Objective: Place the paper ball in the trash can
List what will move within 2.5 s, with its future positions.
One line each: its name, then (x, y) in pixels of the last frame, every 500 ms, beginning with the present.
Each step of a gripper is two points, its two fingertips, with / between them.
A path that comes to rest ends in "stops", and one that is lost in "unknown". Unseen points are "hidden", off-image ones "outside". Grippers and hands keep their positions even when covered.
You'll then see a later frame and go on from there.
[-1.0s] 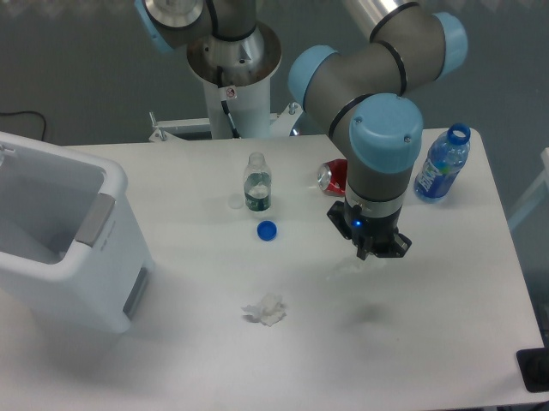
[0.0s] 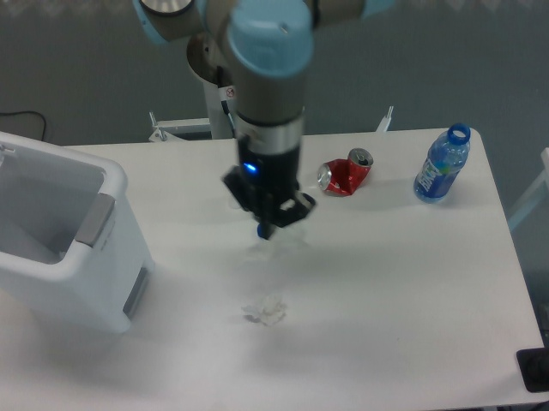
crumpled white tissue: (276, 243) (184, 206) (102, 185) (69, 198) hidden hidden
gripper: (284, 238)/(284, 238) (170, 182)/(170, 182) (93, 163)/(92, 163) (64, 196)/(34, 174) (74, 200)/(27, 166) (219, 237)/(166, 212)

